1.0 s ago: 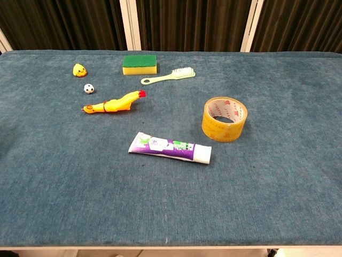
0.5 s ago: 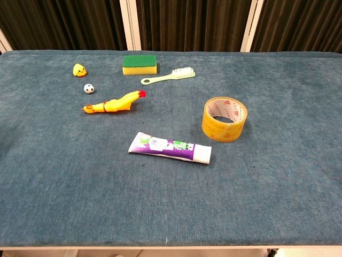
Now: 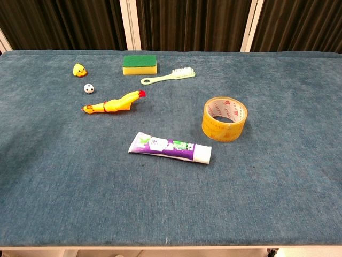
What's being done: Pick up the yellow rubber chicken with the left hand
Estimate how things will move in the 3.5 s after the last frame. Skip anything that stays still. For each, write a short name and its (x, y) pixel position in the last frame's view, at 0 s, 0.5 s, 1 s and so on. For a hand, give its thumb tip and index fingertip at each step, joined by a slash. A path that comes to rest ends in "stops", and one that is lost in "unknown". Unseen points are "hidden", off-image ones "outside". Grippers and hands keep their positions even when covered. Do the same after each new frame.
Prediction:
yellow rubber chicken: (115, 104) (115, 104) (115, 104) (115, 104) (114, 104) (108, 105) (98, 94) (84, 42)
left robot hand: outside (79, 116)/(98, 60) (98, 115)/(115, 76) (119, 115)/(132, 88) (126, 112)/(137, 93) (124, 109)/(131, 99) (117, 95)/(123, 88) (109, 39)/(115, 33)

